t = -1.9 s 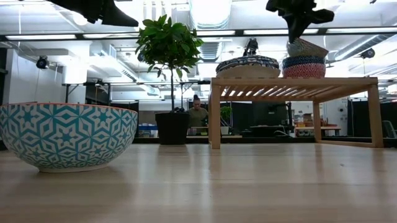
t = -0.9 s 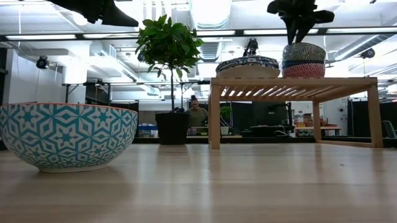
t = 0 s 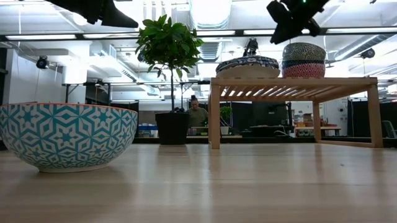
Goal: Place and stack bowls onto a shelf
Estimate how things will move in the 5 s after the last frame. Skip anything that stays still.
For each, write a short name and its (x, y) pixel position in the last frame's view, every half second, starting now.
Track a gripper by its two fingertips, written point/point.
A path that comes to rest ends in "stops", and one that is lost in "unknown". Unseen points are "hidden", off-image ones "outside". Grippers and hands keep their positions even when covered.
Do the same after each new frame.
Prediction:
robot's left gripper: (136, 25)/(137, 25) (136, 25)/(137, 25) (136, 25)/(137, 25) (136, 26)/(136, 27) (136, 26)/(136, 27) (136, 27)/(136, 27) (136, 26)/(136, 27) (136, 25)/(136, 25) (136, 32)/(136, 31) (127, 64)/(125, 62) (110, 100)/(104, 96)
robot's right gripper: (272, 41)/(275, 41) (275, 50)/(277, 50) (274, 35)/(277, 36) (272, 46)/(275, 47) (274, 50)/(277, 51) (291, 33)/(293, 34) (304, 48)/(306, 49) (306, 30)/(308, 32) (291, 17)/(292, 21) (292, 13)/(291, 18) outside/(298, 6)

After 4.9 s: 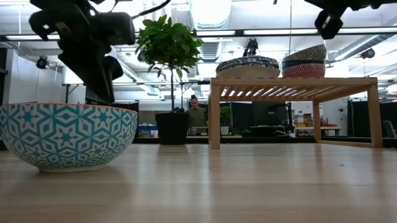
teal patterned bowl with orange inside: (68, 136) (68, 136) (71, 122) (88, 103) (161, 65) (190, 54) (194, 57) (200, 57) (212, 45) (265, 27) (296, 41)
robot's left gripper: (108, 100)/(104, 98) (97, 123)/(81, 117) (93, 124)/(90, 123) (117, 97)/(117, 97) (171, 57)/(171, 57) (174, 38)/(174, 38) (176, 43)/(176, 43) (179, 40)/(179, 40) (173, 24)/(180, 25) (161, 5)/(168, 5) (163, 9)/(170, 9)
robot's right gripper: (299, 2)/(296, 8) (301, 1)/(298, 7) (300, 6)/(297, 13) (286, 8)/(284, 14) (246, 19)/(245, 26) (217, 21)/(224, 28) (206, 37)/(216, 39) (213, 47)/(214, 47) (219, 43)/(219, 43) (266, 31)/(266, 31) (306, 41)/(306, 41)

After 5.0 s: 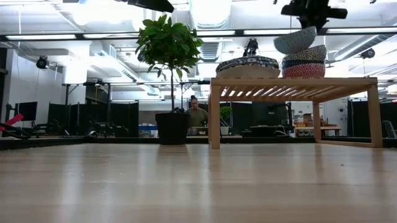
teal patterned bowl with orange inside: (296, 41) (299, 47) (301, 46) (301, 46) (302, 47) (302, 48) (302, 48) (303, 50) (305, 55) stops
robot's left gripper: (163, 9)/(170, 9) (163, 9)/(170, 10) (162, 13)/(168, 14) (154, 22)/(162, 23) (153, 23)/(161, 24) (153, 23)/(160, 25) (151, 22)/(158, 24) (152, 21)/(158, 23) (152, 22)/(158, 23) (151, 23)/(157, 25) (127, 48)/(128, 50)
robot's right gripper: (306, 41)/(306, 41) (305, 46)/(308, 46) (307, 43)/(314, 42) (314, 31)/(321, 31) (312, 42)/(312, 42) (314, 36)/(314, 36) (299, 27)/(299, 27) (291, 43)/(291, 43) (298, 54)/(298, 54) (300, 34)/(300, 34) (321, 7)/(321, 7)

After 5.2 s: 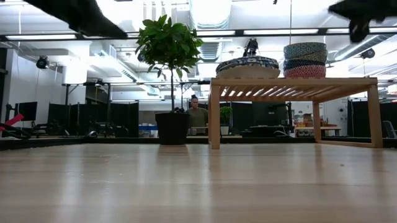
robot's left gripper: (126, 39)/(126, 39) (105, 19)/(105, 19) (90, 17)/(90, 17) (84, 46)/(84, 46) (91, 51)/(91, 51) stops
robot's right gripper: (324, 7)/(324, 7) (314, 28)/(314, 28) (311, 47)/(311, 47) (311, 64)/(311, 64) (311, 68)/(310, 68) (310, 67)/(310, 67) (322, 42)/(322, 42) (311, 59)/(311, 59) (311, 59)/(311, 59) (310, 63)/(310, 63) (310, 63)/(310, 63)

